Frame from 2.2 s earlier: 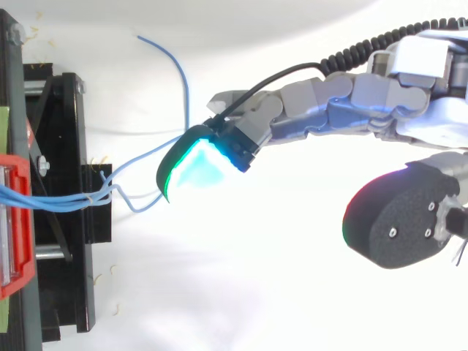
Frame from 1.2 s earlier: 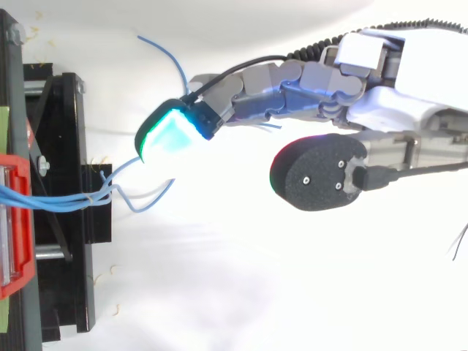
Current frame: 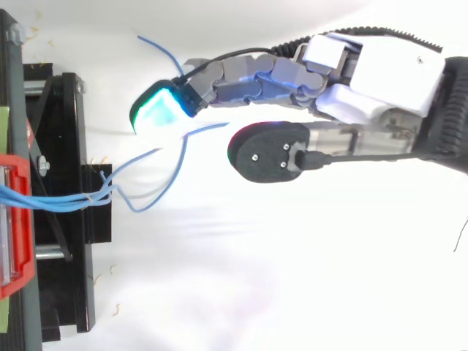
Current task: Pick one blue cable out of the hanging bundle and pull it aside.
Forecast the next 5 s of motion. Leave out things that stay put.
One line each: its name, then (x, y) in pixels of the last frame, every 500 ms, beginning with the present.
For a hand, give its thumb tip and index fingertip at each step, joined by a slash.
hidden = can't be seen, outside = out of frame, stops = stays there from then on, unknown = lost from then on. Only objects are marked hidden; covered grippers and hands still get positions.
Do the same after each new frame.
blue cable: (150, 183) (150, 183) (150, 183) (150, 186) (146, 203) (146, 208) (147, 198) (148, 201) (148, 195) (149, 195) (154, 193)
blue cable: (132, 162) (132, 162) (132, 162) (136, 174) (137, 206) (139, 220) (139, 206) (139, 208) (140, 202) (144, 204) (153, 207)
blue cable: (73, 200) (73, 200) (73, 200) (74, 204) (75, 225) (78, 231) (81, 218) (83, 222) (86, 214) (90, 214) (98, 213)
robot hand with glowing fingertips: (228, 149)/(145, 140) (174, 159)/(111, 140) (122, 181)/(75, 163) (104, 234)/(62, 217) (97, 298)/(55, 268) (98, 301)/(60, 271) (107, 254)/(77, 236) (98, 258)/(78, 246) (97, 250)/(85, 242) (105, 251)/(92, 248) (120, 256)/(108, 248)

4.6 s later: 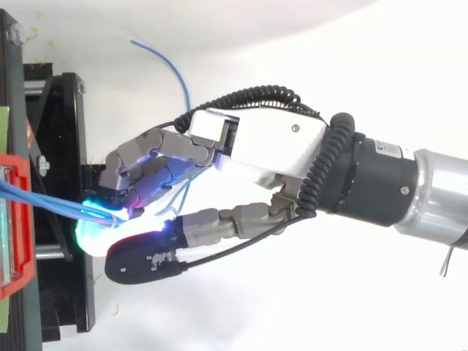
blue cable: (149, 195) (155, 193) (152, 184) (148, 174) (155, 173) (153, 172) (149, 174) (152, 175) (154, 175) (158, 176) (160, 176)
blue cable: (145, 205) (155, 207) (156, 201) (157, 196) (159, 196) (157, 195) (158, 197) (159, 198) (160, 199) stops
blue cable: (91, 214) (100, 213) (103, 204) (105, 196) (109, 194) (107, 192) (107, 196) (109, 195) (110, 195) (112, 196) (114, 197)
robot hand with glowing fingertips: (107, 252)/(94, 249) (123, 257)/(112, 248) (122, 252)/(111, 238) (121, 247)/(110, 229) (127, 260)/(112, 226) (109, 229)/(113, 223) (134, 250)/(108, 229) (130, 246)/(115, 229) (126, 242)/(121, 228) (127, 243)/(126, 229) (132, 247)/(129, 230)

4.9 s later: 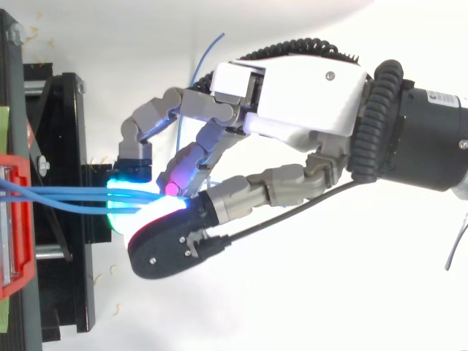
blue cable: (161, 177) (158, 172) (157, 164) (157, 152) (153, 155) (148, 165) (147, 165) (145, 165) (145, 153) (146, 161) (143, 170)
blue cable: (162, 203) (161, 198) (158, 191) (152, 188) (138, 179) (118, 158) (117, 160) stops
blue cable: (114, 198) (114, 192) (113, 184) (114, 180) (116, 184) (112, 189) (101, 196) (89, 203) (109, 200) (95, 199) (99, 202)
robot hand with glowing fingertips: (129, 246)/(129, 231) (140, 251)/(129, 225) (136, 230)/(131, 214) (130, 206)/(138, 202) (148, 229)/(145, 202) (151, 228)/(146, 206) (141, 208)/(147, 204) (132, 188)/(148, 202) (136, 154)/(157, 186) (143, 155)/(159, 176) (136, 157)/(153, 185)

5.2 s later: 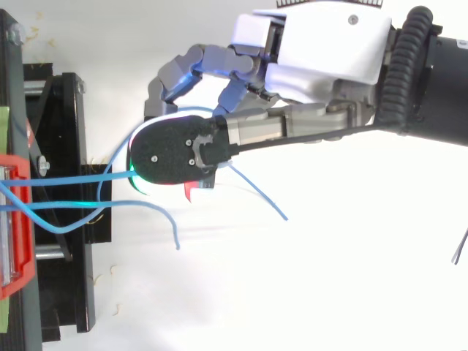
blue cable: (141, 173) (142, 184) (142, 191) (141, 194) (141, 195) (142, 198) (142, 205) (138, 210) stops
blue cable: (105, 204) (91, 201) (91, 202) (91, 201) (91, 200) (93, 199) stops
robot hand with glowing fingertips: (132, 157)/(150, 190) (144, 221)/(147, 208) (138, 224)/(144, 217) (134, 224)/(144, 218) (132, 226)/(146, 219) (141, 228)/(153, 221) (152, 232)/(157, 227) (153, 237)/(149, 235) stops

